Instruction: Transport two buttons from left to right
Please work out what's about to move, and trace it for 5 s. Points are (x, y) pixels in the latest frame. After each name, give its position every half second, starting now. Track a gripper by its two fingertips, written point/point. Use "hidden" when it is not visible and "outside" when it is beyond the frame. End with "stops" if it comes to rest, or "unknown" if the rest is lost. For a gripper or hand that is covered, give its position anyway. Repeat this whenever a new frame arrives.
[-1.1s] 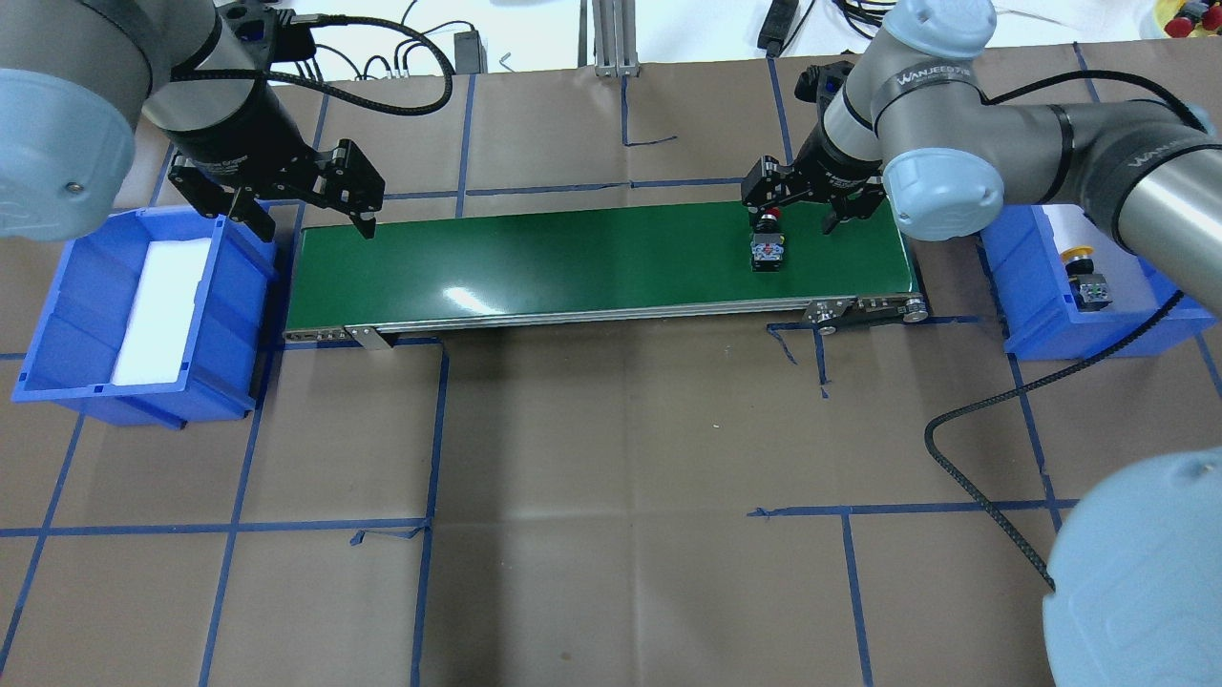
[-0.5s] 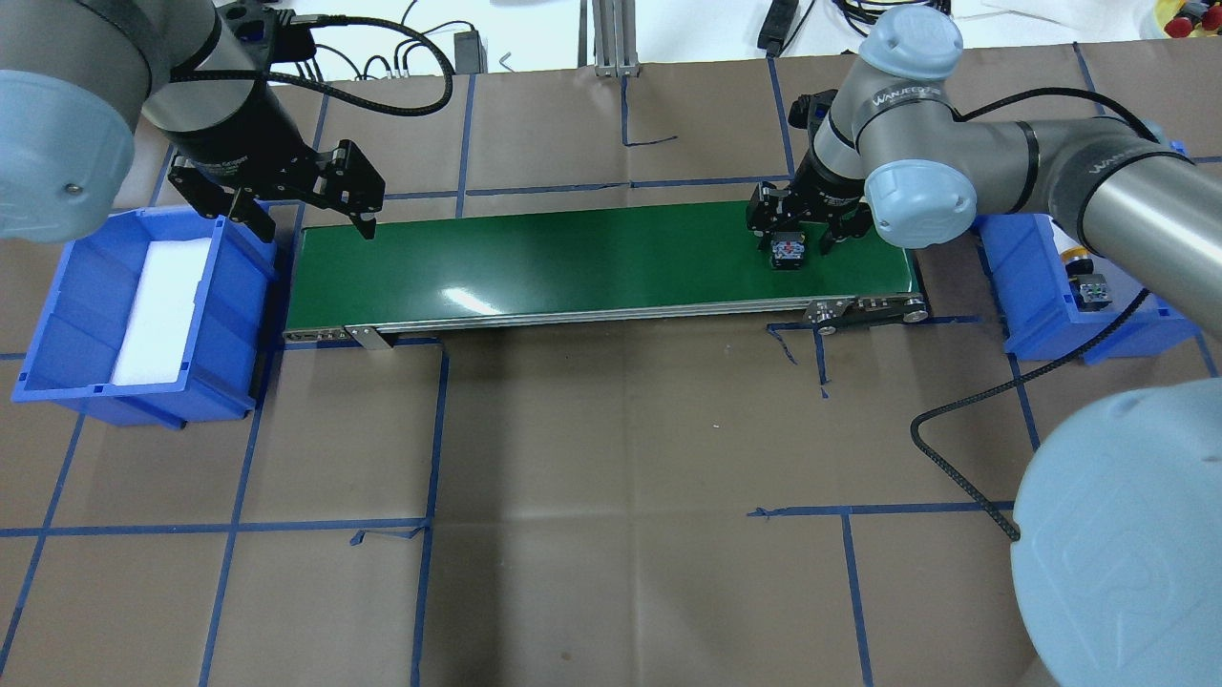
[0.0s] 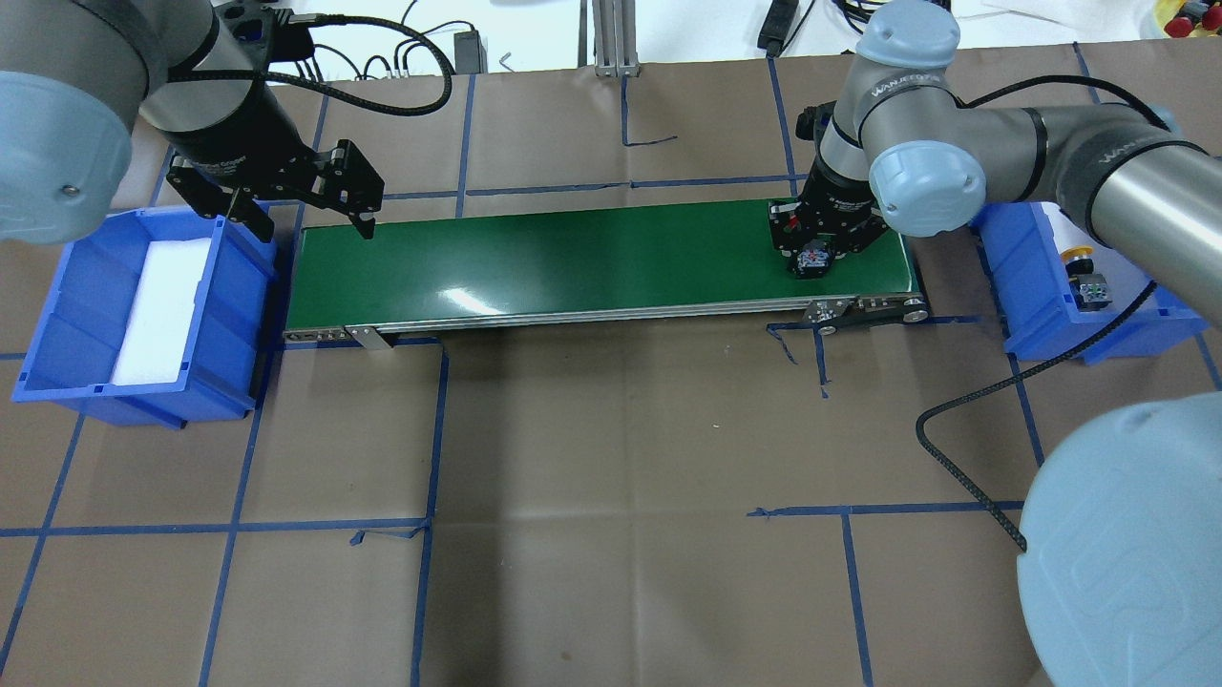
red-capped push button: (813, 250) (858, 217) (1003, 176) (1136, 181) (1136, 192) (1107, 185) (1075, 201) (1063, 208) (1057, 207) stops
robot's right gripper: (791, 263)/(822, 265) (829, 231)/(863, 232) (968, 187)/(1007, 186) (1106, 192)/(1145, 190) (1120, 205)/(1155, 202) (1090, 189)/(1121, 187) (1058, 214)/(1086, 213) (1048, 217)/(1076, 216) (1023, 187)/(1084, 186) (1058, 156)/(1128, 150) (1096, 126)/(1180, 122)

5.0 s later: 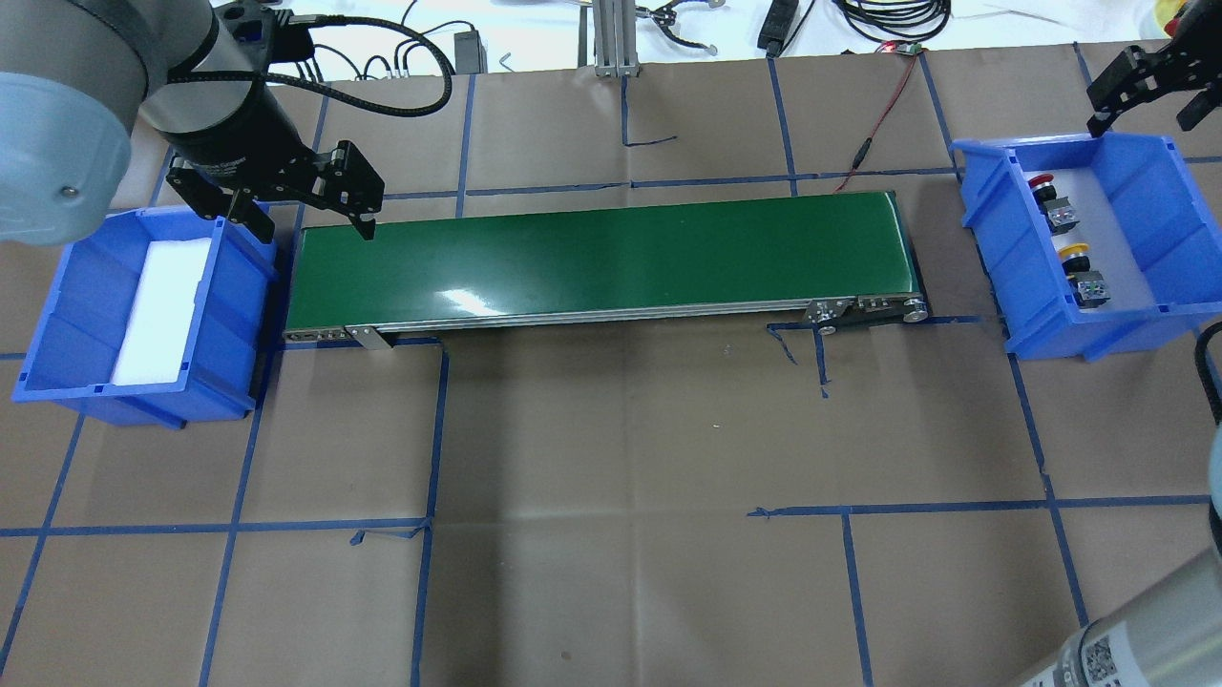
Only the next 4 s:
robot's right gripper: (1095, 129)/(1179, 124) (996, 109)/(1089, 114) (844, 136)/(941, 138) (821, 185)/(930, 187) (816, 196)/(928, 201) (809, 192)/(921, 199) stops

